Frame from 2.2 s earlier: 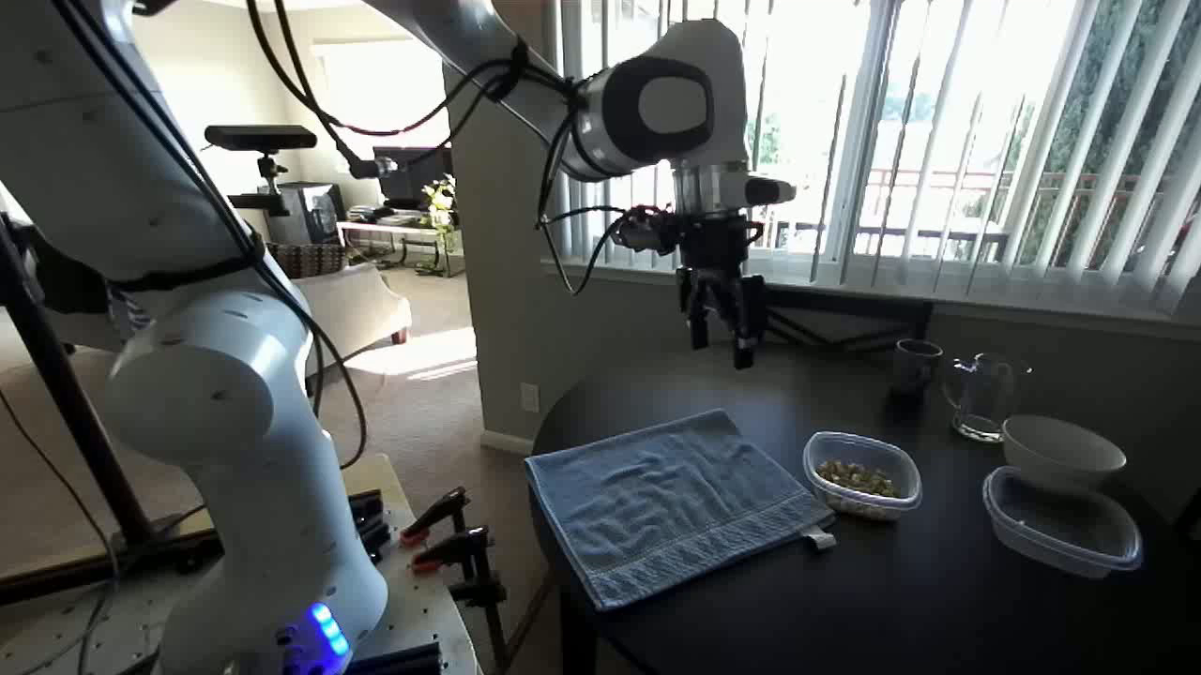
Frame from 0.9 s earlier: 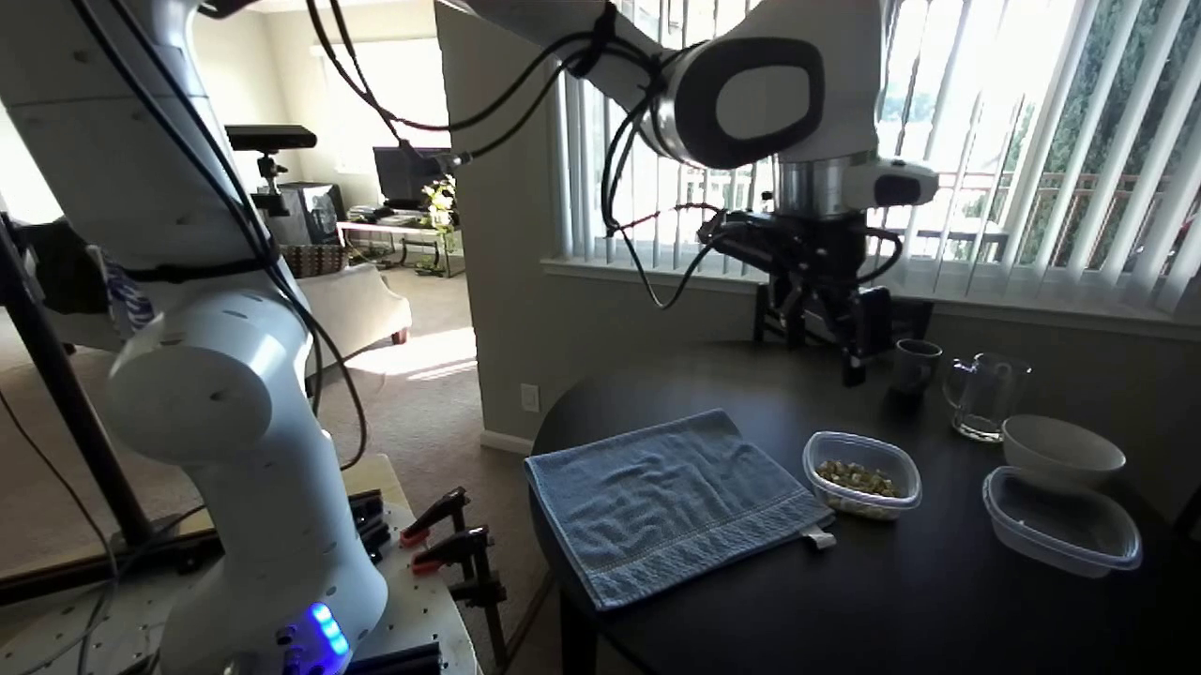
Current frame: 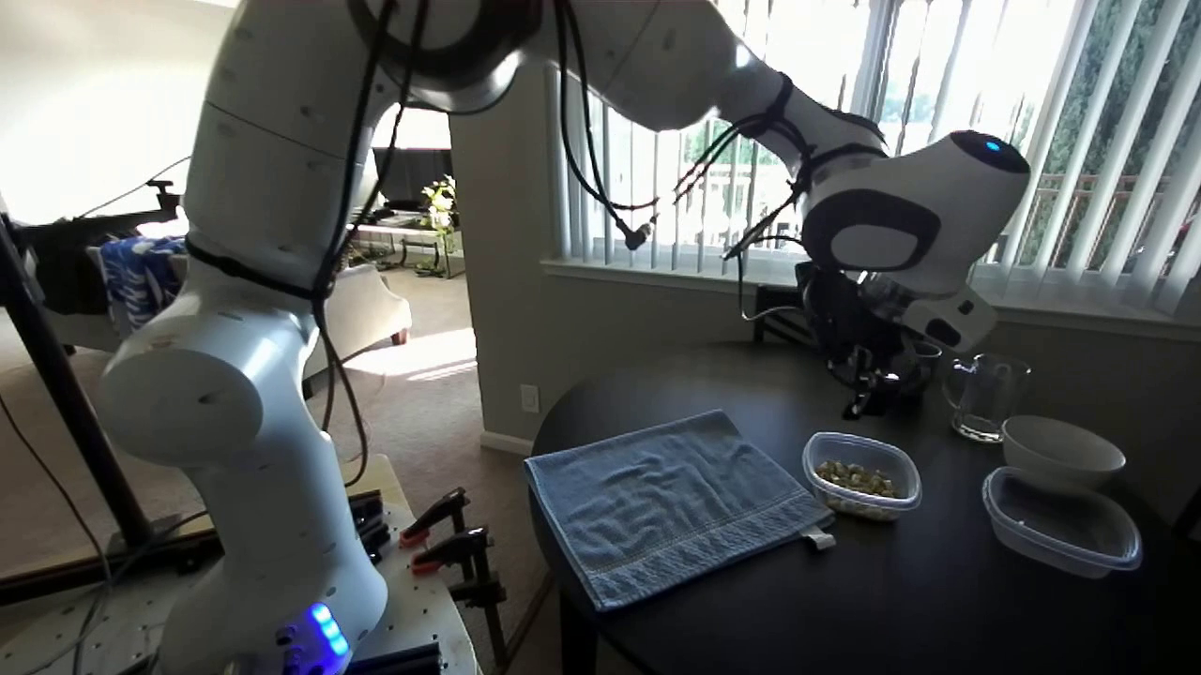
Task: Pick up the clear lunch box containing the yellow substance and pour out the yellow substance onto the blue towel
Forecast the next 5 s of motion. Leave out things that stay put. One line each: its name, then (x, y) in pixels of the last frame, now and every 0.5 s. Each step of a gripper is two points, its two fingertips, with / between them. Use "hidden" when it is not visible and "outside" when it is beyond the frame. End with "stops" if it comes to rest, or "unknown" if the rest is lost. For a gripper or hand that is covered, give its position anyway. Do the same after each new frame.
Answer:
gripper: (848, 418)/(834, 368) (870, 461)/(860, 412) (870, 474)/(857, 428) (865, 474)/(854, 429) (850, 497)/(848, 455) (840, 511)/(847, 474) (850, 513)/(857, 487) (859, 499)/(861, 491) (849, 500)/(852, 488) (844, 498)/(849, 470) (817, 508)/(824, 475)

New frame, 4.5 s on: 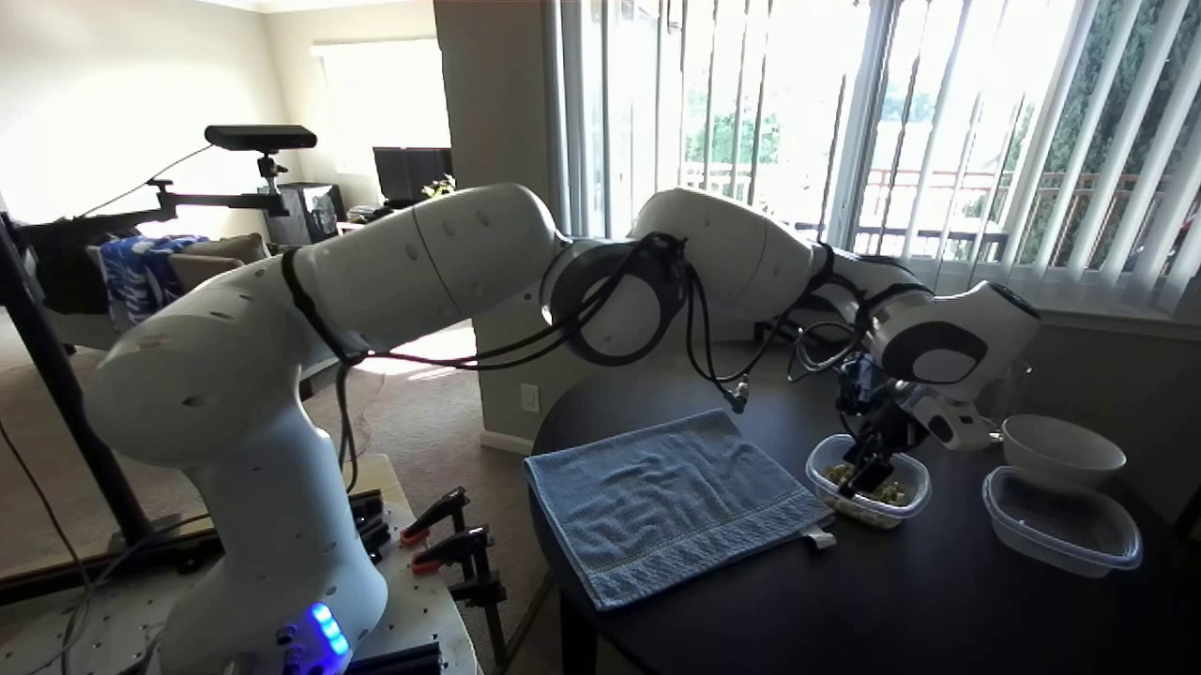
clear plastic lunch box: (867, 480) (866, 480) (865, 480) (861, 480) (853, 478) (820, 465) (788, 452) (756, 427) (719, 410) (692, 427) (666, 425)
pile of small yellow pieces: (865, 491) (864, 491) (863, 491) (859, 490) (851, 488) (819, 474) (786, 461) (750, 445) (711, 440) (682, 460) (653, 465)
gripper: (844, 496)/(848, 467) (816, 510)/(822, 477) (813, 520)/(823, 490) (818, 512)/(827, 491) (820, 506)/(823, 499) (834, 483)/(835, 480) (781, 454)/(781, 452) (744, 416)/(744, 416) (706, 373)/(705, 374) (704, 405)/(702, 405) (691, 404)/(688, 404)

